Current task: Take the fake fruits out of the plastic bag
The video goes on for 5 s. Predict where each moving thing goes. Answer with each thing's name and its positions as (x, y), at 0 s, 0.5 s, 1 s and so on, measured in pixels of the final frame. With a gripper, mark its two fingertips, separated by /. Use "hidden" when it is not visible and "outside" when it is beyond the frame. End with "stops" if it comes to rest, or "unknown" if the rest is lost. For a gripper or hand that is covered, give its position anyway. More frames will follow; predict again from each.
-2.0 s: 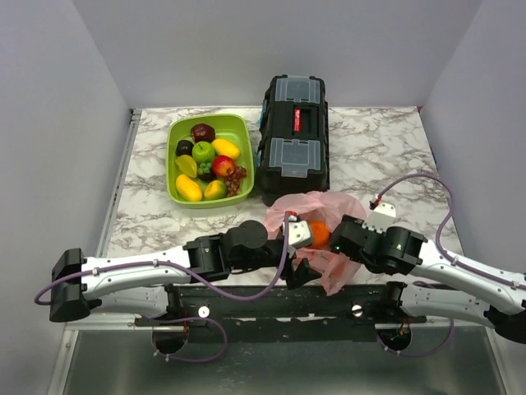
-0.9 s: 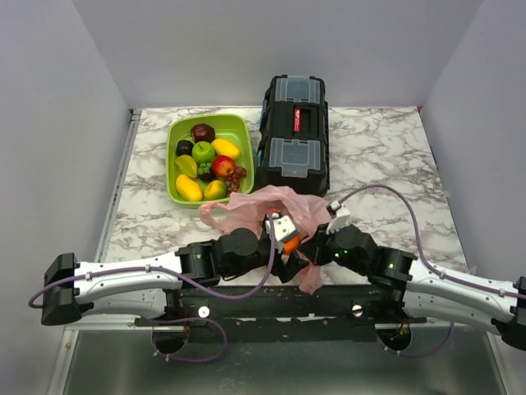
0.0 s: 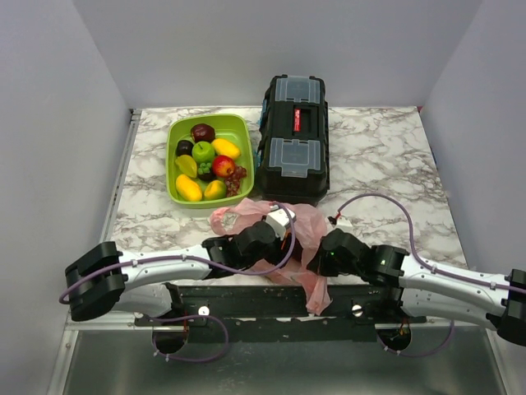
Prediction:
pink plastic bag: (278, 243) (281, 240) (286, 243) (287, 243) (287, 243) (291, 241) (293, 241) (289, 239) (284, 239) stops
orange fake fruit: (279, 246) (282, 246) (283, 245) (283, 246) (283, 245) hidden (300, 244) stops
dark red fake apple: hidden hidden hidden hidden hidden (302, 242) (306, 263) (293, 250) (250, 189) (210, 161) (187, 163)
robot's left gripper: (281, 240)/(294, 250) (290, 232)/(305, 243) (297, 234)/(312, 246) (302, 238)/(318, 252) (300, 235)/(314, 248) (294, 233)/(306, 249) (302, 251)/(308, 269) (306, 259)/(308, 279) (261, 185)/(276, 200) (187, 154)/(208, 151) (171, 173)/(180, 158)
robot's right gripper: (309, 267)/(309, 267) (310, 267)/(310, 267) (311, 267)/(311, 267) (311, 267)/(311, 267) (312, 266)/(312, 266) (316, 257)/(316, 257) (317, 256)/(317, 256) (316, 241)/(316, 241) stops

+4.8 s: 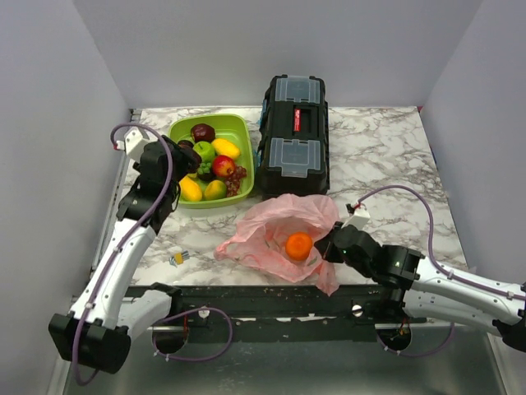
pink plastic bag: (282, 239) (283, 239) (284, 239) (283, 239) (284, 240) (288, 243) (288, 244) (287, 244) (290, 243) (295, 240) (298, 239)
dark red fake apple: (187, 157) (189, 171) (193, 180) (198, 181) hidden hidden (198, 181) stops
robot's left gripper: (172, 164)/(186, 151) (175, 188)/(182, 172) (180, 189)/(190, 165) (207, 150)/(234, 144) (270, 206)/(285, 228) (294, 238)/(304, 265) (297, 229)/(311, 258) (302, 231)/(314, 261) (295, 243)/(308, 266) (289, 235)/(303, 248) (288, 232)/(309, 249)
robot's right gripper: (316, 244)/(316, 244) (319, 243)/(319, 243) (318, 246)/(318, 246) (316, 247)/(316, 247) (315, 247)/(315, 247) (316, 247)/(316, 247) (317, 250)/(317, 250) (317, 250)/(317, 250) (317, 250)/(317, 250) (319, 251)/(319, 251) (318, 256)/(318, 256)

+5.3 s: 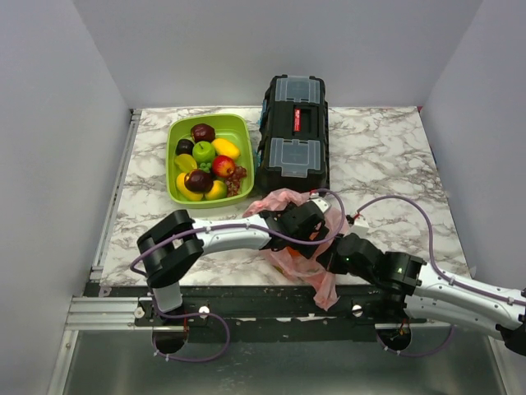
pink plastic bag: (298, 239) (300, 239) (299, 244) (293, 241) (288, 241) (288, 241) (288, 242) (288, 242) (290, 240) (302, 235) (331, 221)
orange fake fruit: (301, 244) (302, 243) (299, 230) (269, 210) (223, 162) (214, 151) (212, 154) (207, 158) (206, 155) (205, 153) hidden
robot's left gripper: (290, 231)/(311, 248) (292, 233)/(309, 248) (296, 231)/(310, 250) (269, 198)/(281, 224) (209, 154)/(237, 160) (202, 145)/(225, 137) (203, 157)/(218, 141) (199, 163)/(213, 147) (194, 159)/(213, 140) (223, 144)/(249, 137) (224, 151)/(252, 158)
robot's right gripper: (318, 258)/(318, 258) (318, 259)/(318, 259) (319, 257)/(319, 257) (318, 257)/(318, 257) (319, 256)/(319, 256) (319, 256)/(319, 256) (320, 255)/(320, 255) (320, 256)/(320, 256) (320, 255)/(320, 255) (336, 241)/(336, 241) (380, 219)/(380, 219)

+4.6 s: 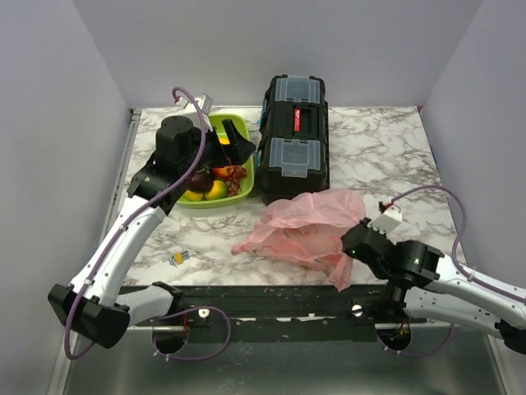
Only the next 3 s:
pink plastic bag: (307, 233) (337, 218) (367, 202) (372, 198) (376, 199) (386, 205) (392, 198)
robot's left gripper: (226, 146)/(253, 145) (224, 151)/(253, 158) (231, 155)/(259, 166) (230, 154)/(258, 166) (230, 155)/(260, 168) (216, 150)/(248, 162) (152, 150)/(189, 163)
robot's right gripper: (344, 237)/(344, 237) (386, 216)/(386, 216) (398, 200)/(398, 200) (383, 195)/(397, 203) (393, 183)/(420, 202) (415, 184)/(444, 200) (440, 182)/(470, 194)

